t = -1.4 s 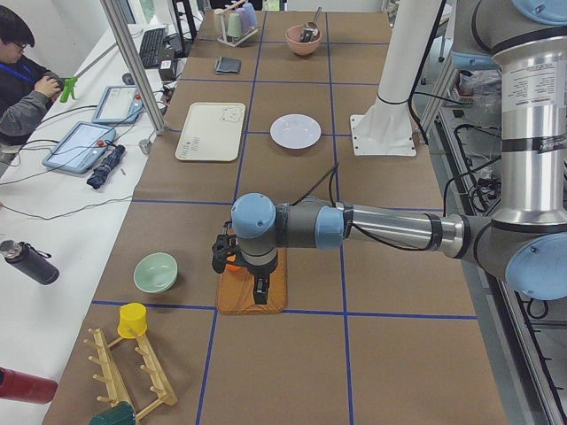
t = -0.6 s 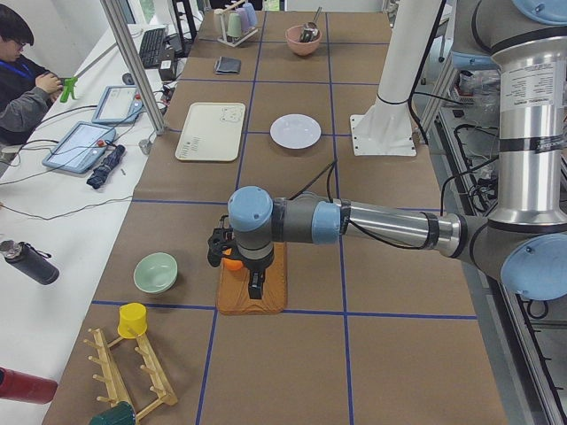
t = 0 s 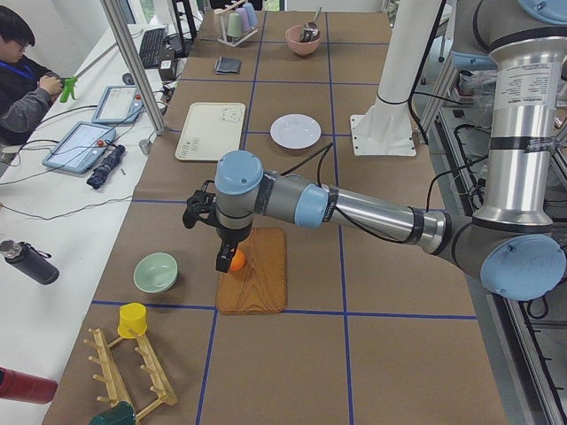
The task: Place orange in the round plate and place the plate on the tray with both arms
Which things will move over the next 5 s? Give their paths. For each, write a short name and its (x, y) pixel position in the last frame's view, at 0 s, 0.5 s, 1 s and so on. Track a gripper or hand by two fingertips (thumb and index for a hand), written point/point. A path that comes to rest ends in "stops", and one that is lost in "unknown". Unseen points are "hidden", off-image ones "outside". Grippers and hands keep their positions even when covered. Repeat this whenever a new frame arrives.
orange: (234, 259) (234, 259) (234, 259) (234, 259) (234, 259) (234, 259) (234, 241) (235, 220) (236, 198) (261, 159) (283, 130)
robot's left gripper: (225, 268)/(237, 238) (204, 266)/(221, 239) (206, 250)/(221, 224) (226, 253)/(235, 227) (231, 267)/(239, 242) (230, 266)/(237, 244) (231, 269)/(238, 248) (233, 259)/(239, 243) (235, 209)/(239, 194) (260, 155)/(259, 143) (287, 137)/(284, 127)
robot's right gripper: outside outside (263, 8)/(258, 3) (266, 35)/(263, 29) (270, 45)/(268, 39) (270, 46)/(268, 39) (270, 46)/(268, 39) (270, 46)/(268, 39) (270, 46)/(268, 40) (268, 48)/(268, 43) (265, 55)/(269, 52)

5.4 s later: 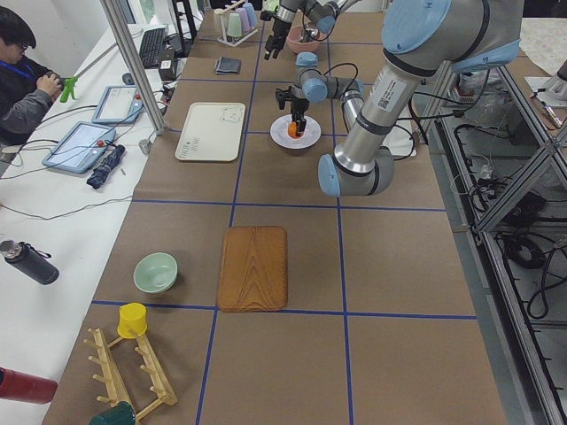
orange: (296, 130) (297, 130) (298, 129) (298, 129) (298, 129) (298, 129) (298, 129) (298, 129) (294, 129) (288, 128) (274, 123)
white round plate: (295, 131) (295, 131) (295, 131) (295, 131) (295, 131) (295, 131) (295, 131) (295, 131) (293, 131) (289, 131) (278, 123)
human hand on the left: (50, 75)/(59, 80) (50, 75)/(60, 80) (51, 76)/(61, 81) (51, 77)/(62, 83) (51, 78)/(62, 84) (52, 78)/(63, 85) (53, 80)/(63, 85) (54, 82)/(64, 86) stops
robot's left gripper: (298, 137)/(295, 128) (300, 135)/(297, 126) (297, 133)/(293, 120) (282, 133)/(281, 119) (252, 168)/(256, 153) (223, 222)/(234, 202) (217, 283)/(228, 254) (220, 308)/(232, 275) (225, 313)/(236, 279) (227, 314)/(237, 280) (242, 320)/(250, 285)
robot's right gripper: (266, 61)/(274, 60) (268, 64)/(276, 63) (270, 68)/(277, 67) (278, 77)/(286, 77) (294, 91)/(303, 94) (307, 106)/(316, 109) (307, 114)/(317, 117) (303, 120)/(310, 122) (301, 124)/(306, 125) (299, 122)/(301, 123) (287, 112)/(288, 113)

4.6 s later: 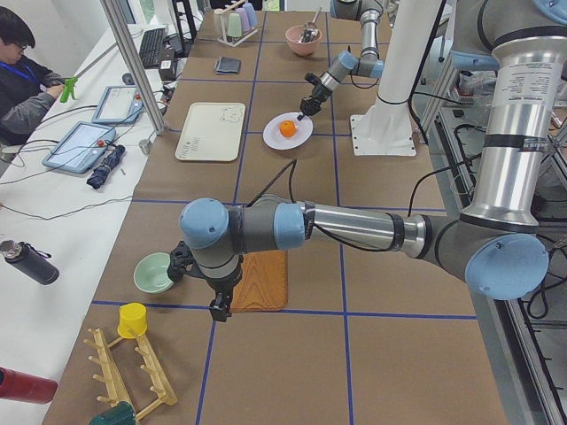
orange: (287, 128) (272, 122) (257, 116) (228, 118) (209, 122) (202, 125) (197, 127) stops
white round plate: (288, 131) (276, 122) (264, 112) (236, 114) (216, 120) (208, 124) (202, 127) stops
robot's left gripper: (228, 314)/(238, 280) (245, 321)/(253, 286) (262, 330)/(266, 294) (263, 329)/(266, 294) (261, 327)/(264, 292) (260, 326)/(263, 291) (260, 326)/(263, 291) (261, 327)/(264, 292) (261, 316)/(264, 282) (259, 303)/(263, 270) (263, 306)/(267, 273)
robot's right gripper: (298, 121)/(300, 122) (285, 110)/(286, 111) (274, 99)/(274, 100) (249, 99)/(250, 100) (219, 105)/(220, 106) (218, 110)/(219, 111) (230, 109)/(241, 112) (236, 93)/(244, 87) (238, 50)/(240, 42) (256, 22)/(254, 13) (274, 15)/(273, 7)

